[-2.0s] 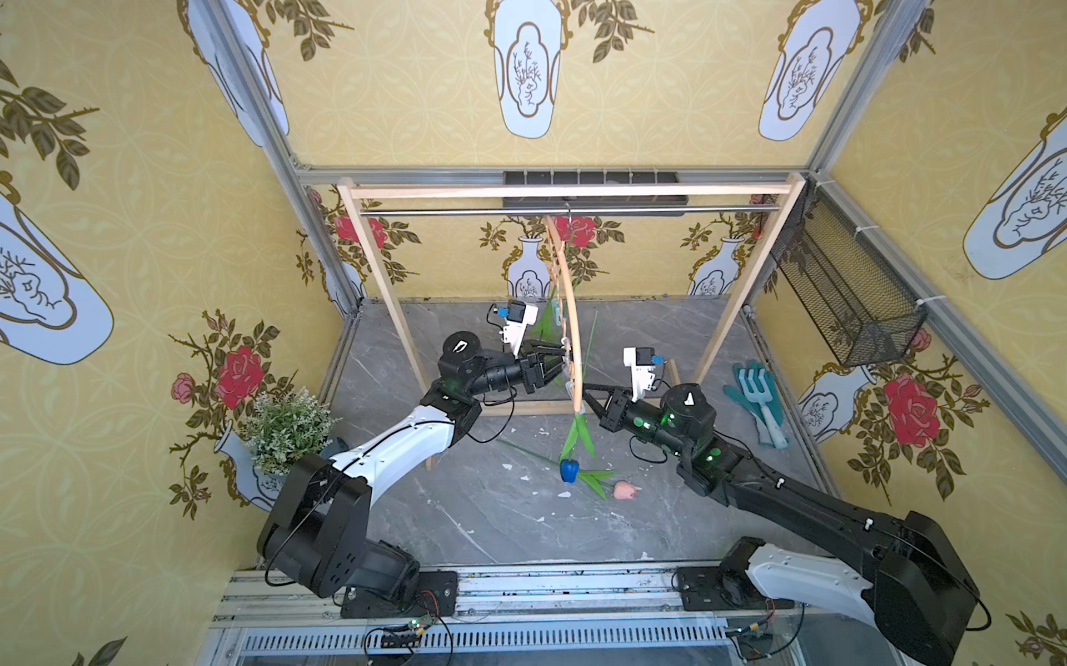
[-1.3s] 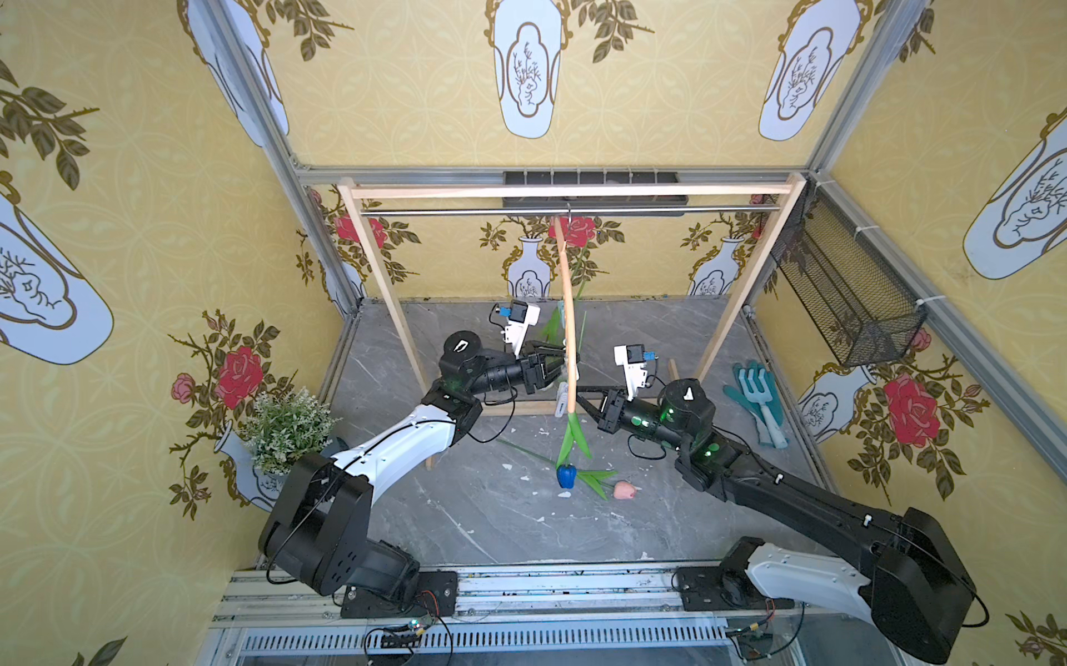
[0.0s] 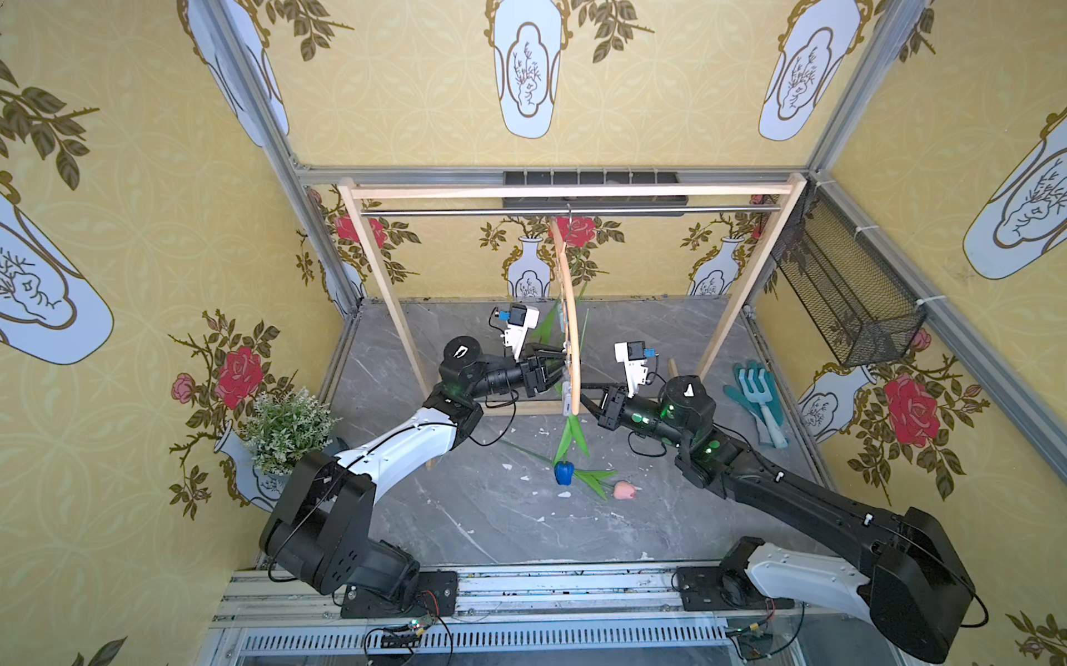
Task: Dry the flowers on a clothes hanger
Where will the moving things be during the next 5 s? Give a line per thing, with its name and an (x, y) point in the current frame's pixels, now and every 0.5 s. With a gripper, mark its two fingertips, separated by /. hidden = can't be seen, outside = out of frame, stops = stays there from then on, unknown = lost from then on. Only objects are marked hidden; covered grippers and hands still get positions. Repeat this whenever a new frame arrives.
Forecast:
blue tulip: (572, 411) (574, 408) (577, 408) (577, 363) (587, 366) (596, 362) (585, 365) (579, 371) (569, 374) (561, 372) (554, 363)
yellow tulip: (547, 313) (557, 316) (563, 316) (546, 320) (534, 322) (521, 329) (522, 321) (537, 325) (549, 316) (572, 313) (591, 310)
robot's left gripper: (575, 355)/(579, 361) (572, 352)/(580, 362) (555, 355)/(567, 368) (522, 374)/(542, 387) (480, 388)/(507, 387) (444, 430)/(474, 419) (426, 446)/(458, 432) (444, 435)/(474, 421) (447, 435)/(476, 425) stops
robot's right gripper: (571, 387)/(572, 387) (572, 385)/(572, 385) (575, 387)/(575, 387) (585, 390)/(591, 389) (625, 388)/(645, 395) (616, 384)/(642, 394) (597, 388)/(616, 395) (602, 411)/(619, 415) (575, 460)/(593, 455) (563, 469)/(580, 461) (555, 468)/(566, 461)

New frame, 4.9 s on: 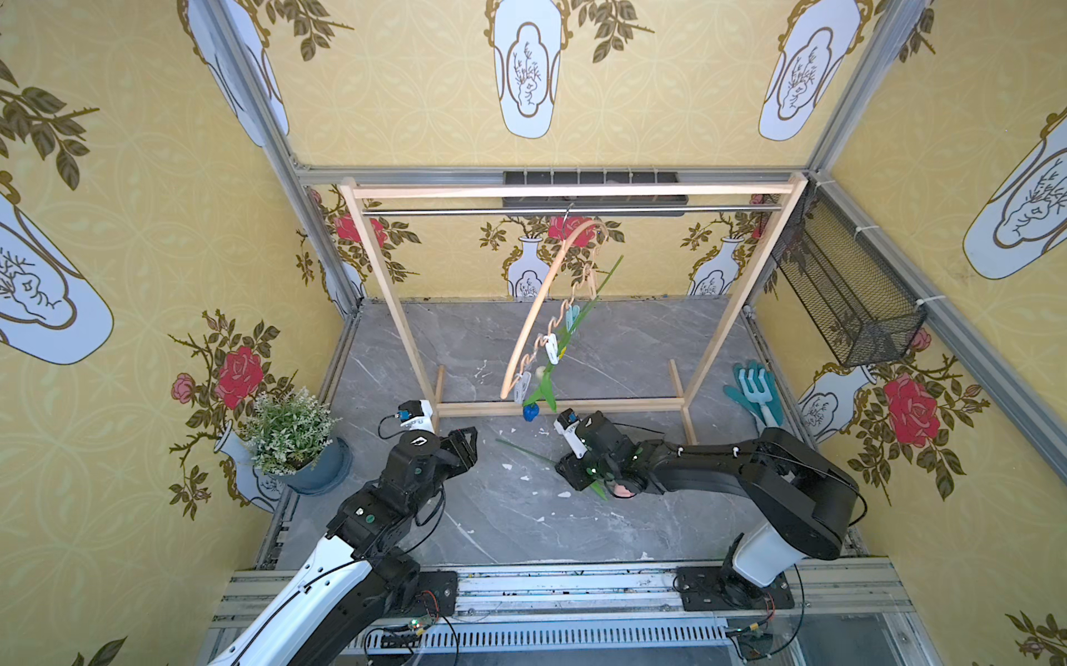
pink tulip: (580, 473) (580, 473) (574, 478) (555, 468) (541, 459) stops
blue tulip: (555, 363) (552, 361) (532, 353) (542, 356) (546, 355) (553, 357) (558, 360) (556, 366) (555, 368) (555, 368) (566, 366)
yellow tulip: (589, 306) (602, 325) (607, 330) (605, 326) (602, 323) (592, 319) (594, 316) (589, 310) (579, 311) (562, 311) (557, 318)
robot's left gripper: (452, 440)/(475, 430) (457, 434)/(478, 425) (459, 432)/(481, 423) (481, 431)/(499, 424) (498, 431)/(509, 427) (505, 429)/(510, 427) (510, 426)/(512, 425) (515, 423)/(516, 423) (525, 425)/(526, 425) stops
robot's right gripper: (556, 468)/(568, 460) (550, 466)/(553, 464) (548, 465)/(549, 464) (525, 454)/(526, 453) (517, 441)/(517, 441) (514, 442)/(515, 441) (518, 441)/(518, 440) (536, 439)/(543, 432) (537, 448)/(540, 443) (532, 451)/(534, 447) (535, 452)/(535, 452)

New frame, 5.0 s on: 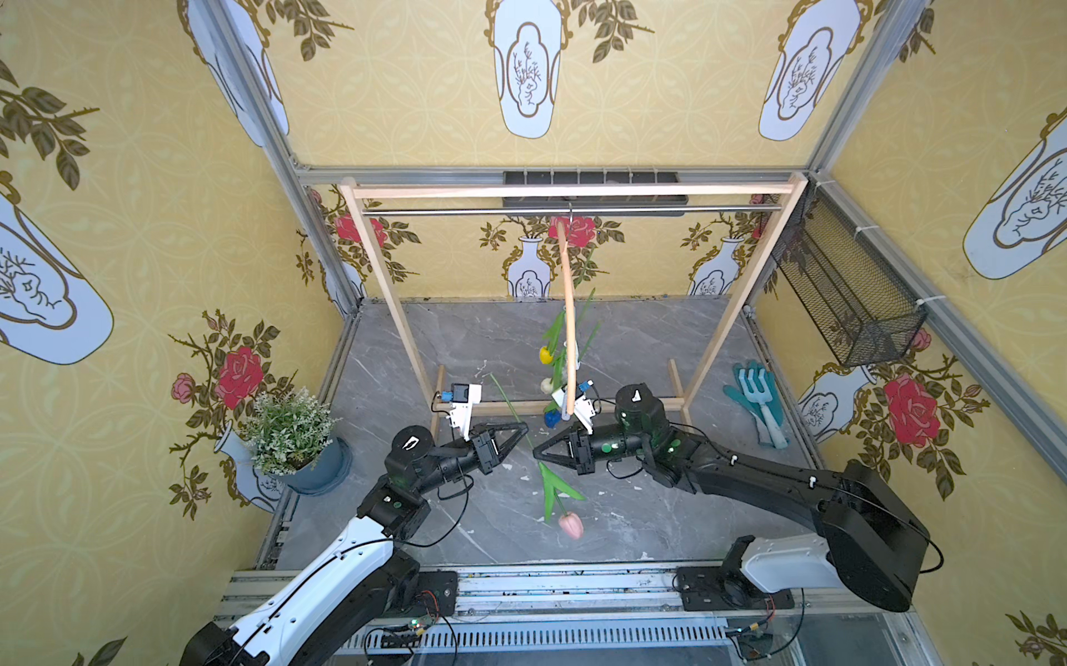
pink tulip: (540, 463) (542, 461) (562, 466) (589, 471) (611, 467) (621, 465) (626, 462) (631, 460) (621, 486) (649, 492) (669, 480)
blue tulip: (567, 366) (567, 370) (575, 376) (580, 366) (598, 364) (609, 365) (618, 369) (627, 372) (601, 375) stops
yellow tulip: (557, 318) (545, 313) (547, 316) (532, 318) stops
peach clothes hanger with clips: (567, 313) (570, 313) (575, 311) (577, 310) (586, 307) stops
robot's left gripper: (526, 427)/(527, 427) (511, 409)/(524, 412) (483, 392)/(510, 389) (475, 395)/(500, 389) (470, 399)/(494, 393) (477, 404)/(499, 400) (510, 402)/(528, 403) (547, 387)/(566, 396) (555, 382)/(576, 393) (562, 380)/(582, 392) (588, 376)/(613, 394)
robot's right gripper: (535, 452)/(535, 452) (537, 453)/(537, 453) (553, 460)/(554, 459) (582, 461)/(582, 461) (605, 453)/(606, 453) (622, 441)/(623, 442) (631, 430)/(632, 430) (632, 440)/(633, 440) (597, 487)/(597, 486) (629, 483)/(630, 483) (669, 465)/(670, 465)

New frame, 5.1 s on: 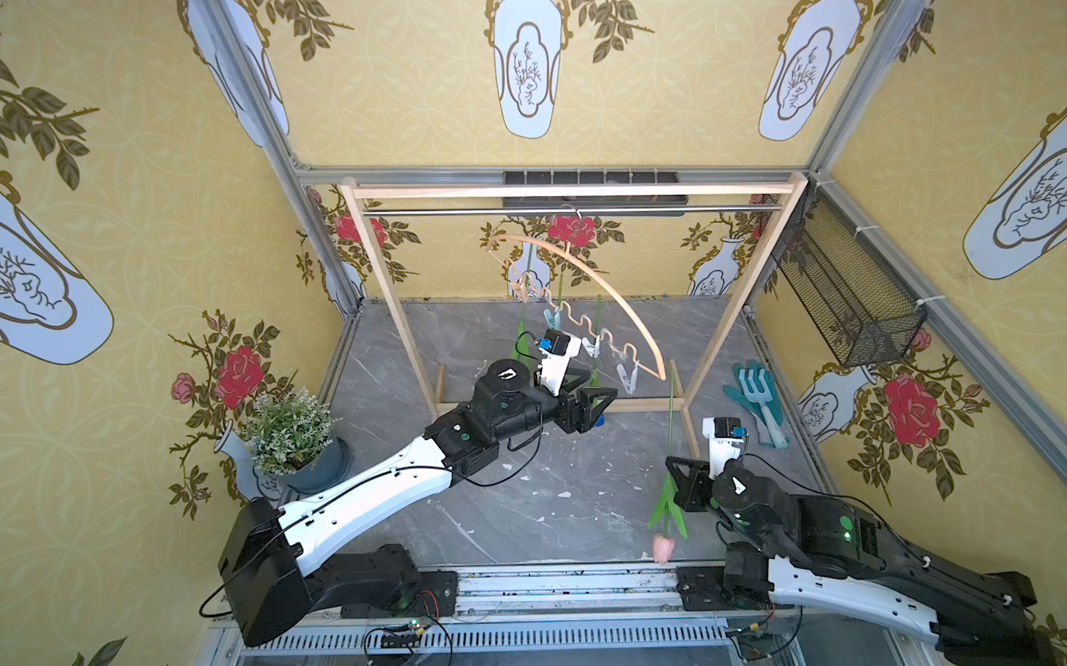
pink tulip: (670, 476) (663, 458) (651, 451) (638, 451) (629, 455) (614, 450) (610, 442) stops
blue tulip: (598, 370) (590, 372) (582, 374) (579, 373) (574, 378) stops
robot's right gripper: (667, 461)/(668, 461) (657, 433)/(658, 433) (643, 431)/(644, 431) (636, 434)/(636, 434) (627, 441)/(627, 441) (613, 436)/(613, 436) (607, 431)/(607, 431) (607, 425)/(608, 425) (604, 426)/(605, 426) stops

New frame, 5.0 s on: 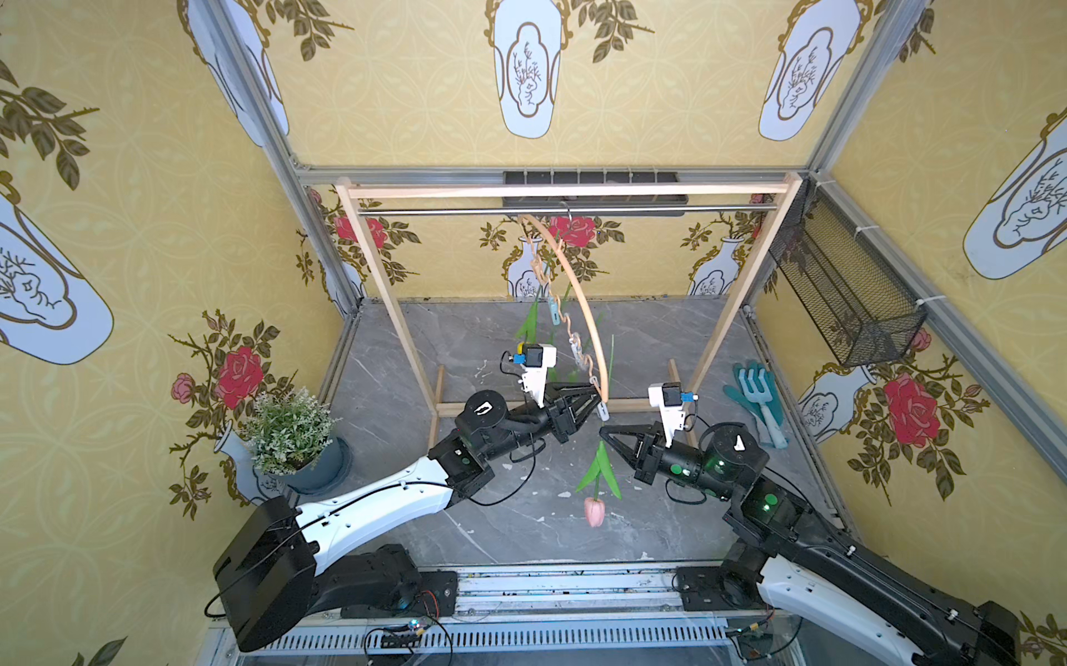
pink tulip: (602, 441) (602, 443) (600, 441) (600, 440) (601, 440) (600, 439) (598, 438) (599, 436) (595, 427) (582, 411) (593, 414)
robot's left gripper: (598, 387)/(604, 391) (598, 386)/(605, 390) (597, 386)/(603, 390) (592, 388)/(604, 397) (588, 391)/(601, 400) (596, 391)/(600, 395) (595, 390)/(600, 394) (584, 391)/(596, 401) (543, 396)/(568, 405) (503, 388)/(540, 391) (404, 379)/(455, 369)
robot's right gripper: (601, 431)/(601, 431) (601, 431)/(601, 431) (598, 431)/(598, 430) (601, 430)/(601, 430) (601, 428)/(602, 428) (601, 426)/(601, 425) (599, 427)/(599, 427) (599, 426)/(599, 426) (601, 425)/(604, 422) (617, 419)/(631, 419) (659, 416)/(704, 425)

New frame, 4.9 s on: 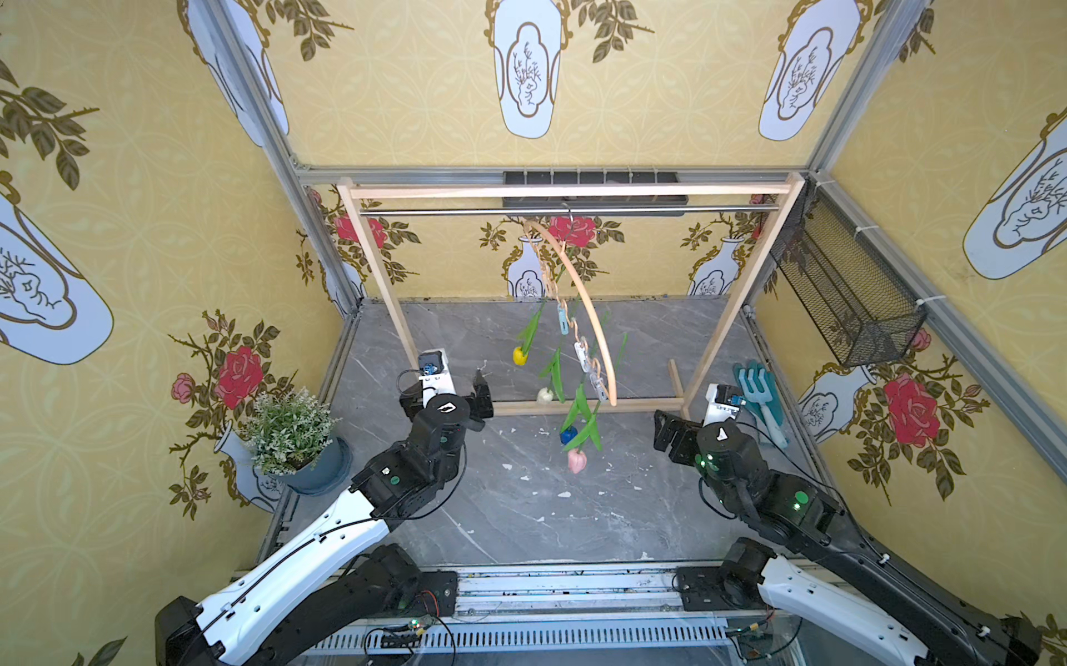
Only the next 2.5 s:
pink tulip: (595, 413) (585, 416) (597, 416) (602, 401) (606, 391) (620, 390)
blue tulip: (580, 383) (568, 373) (579, 375) (578, 366) (575, 360) (584, 366)
yellow tulip: (532, 321) (535, 308) (529, 316) (517, 317) (506, 316) (505, 330)
white tulip: (555, 351) (552, 338) (554, 345) (544, 343) (537, 340) (545, 351)
robot's left gripper: (428, 379)/(479, 373) (362, 394)/(407, 379) (364, 393)/(410, 377) (365, 410)/(410, 400) (372, 408)/(417, 400) (373, 407)/(418, 400)
robot's right gripper: (656, 414)/(699, 423) (715, 403)/(759, 423) (729, 410)/(768, 431) (715, 404)/(755, 419) stops

